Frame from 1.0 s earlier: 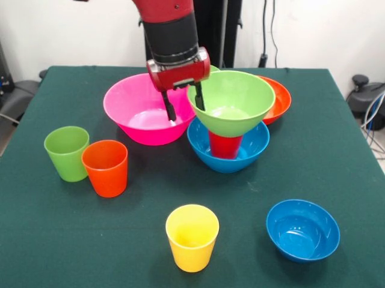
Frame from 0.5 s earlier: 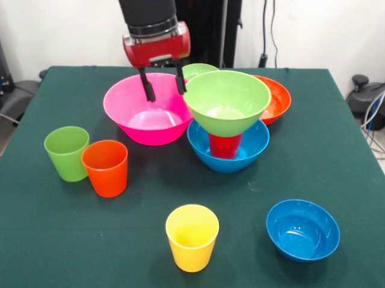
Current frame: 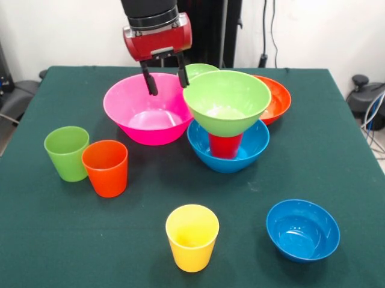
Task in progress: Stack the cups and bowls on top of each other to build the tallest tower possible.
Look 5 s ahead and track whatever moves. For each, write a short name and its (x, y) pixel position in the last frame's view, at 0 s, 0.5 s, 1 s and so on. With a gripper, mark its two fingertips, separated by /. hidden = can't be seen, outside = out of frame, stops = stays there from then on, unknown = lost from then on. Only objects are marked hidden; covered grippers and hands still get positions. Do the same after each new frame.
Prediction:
gripper: (183, 87)/(160, 92) (187, 84)/(164, 90) (131, 62)/(105, 66) (36, 64)/(3, 63) outside (32, 195)/outside (7, 192)/outside outside outside outside outside

